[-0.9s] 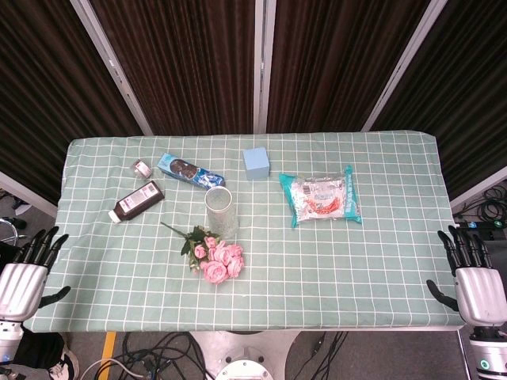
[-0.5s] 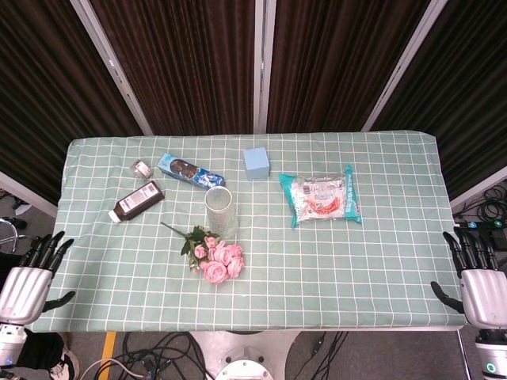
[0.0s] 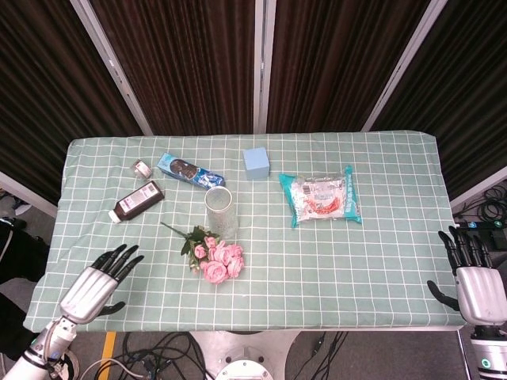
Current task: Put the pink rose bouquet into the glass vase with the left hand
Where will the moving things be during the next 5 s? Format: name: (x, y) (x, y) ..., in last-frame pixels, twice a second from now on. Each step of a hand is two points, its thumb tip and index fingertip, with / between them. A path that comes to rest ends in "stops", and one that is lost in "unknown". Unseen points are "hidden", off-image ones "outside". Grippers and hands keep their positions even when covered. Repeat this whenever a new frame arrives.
pink rose bouquet: (212, 255) (212, 255) (212, 255) (212, 255) (212, 255) (210, 260) (204, 265) (183, 253) (129, 211) (100, 160) (91, 131)
left hand: (124, 303)/(143, 256) (161, 296)/(185, 252) (171, 283)/(191, 238) (181, 278)/(202, 233) (188, 276)/(212, 235) (189, 277)/(212, 243) (186, 277)/(206, 251) (168, 267)/(183, 240) (117, 234)/(124, 201) (89, 192)/(84, 156) (106, 161)/(87, 141)
right hand: (429, 281)/(440, 231) (433, 283)/(445, 233) (433, 281)/(445, 231) (435, 280)/(447, 231) (435, 280)/(447, 231) (435, 279)/(447, 230) (435, 279)/(448, 231) (438, 279)/(452, 230) (436, 278)/(452, 229) (436, 281)/(451, 232) (433, 282)/(447, 233)

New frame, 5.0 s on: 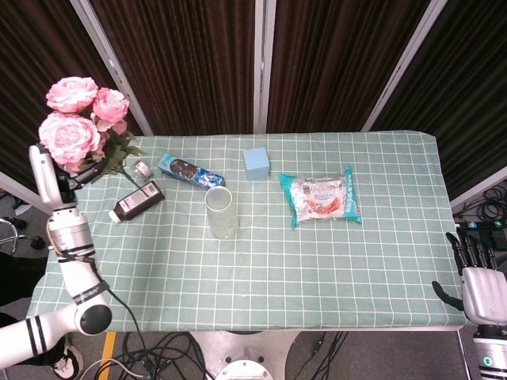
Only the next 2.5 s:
pink rose bouquet: (91, 131) (141, 137) (176, 142) (193, 157) (233, 193) (227, 186)
left hand: (106, 161)/(87, 141) (151, 165)/(135, 145) (182, 168)/(169, 149) (195, 182)/(182, 162) (219, 209)/(204, 168) (179, 191)/(158, 150)
right hand: (433, 282)/(447, 233) (439, 283)/(454, 234) (443, 283)/(458, 235) (440, 281)/(455, 234) (440, 281)/(455, 234) (435, 278)/(450, 230)

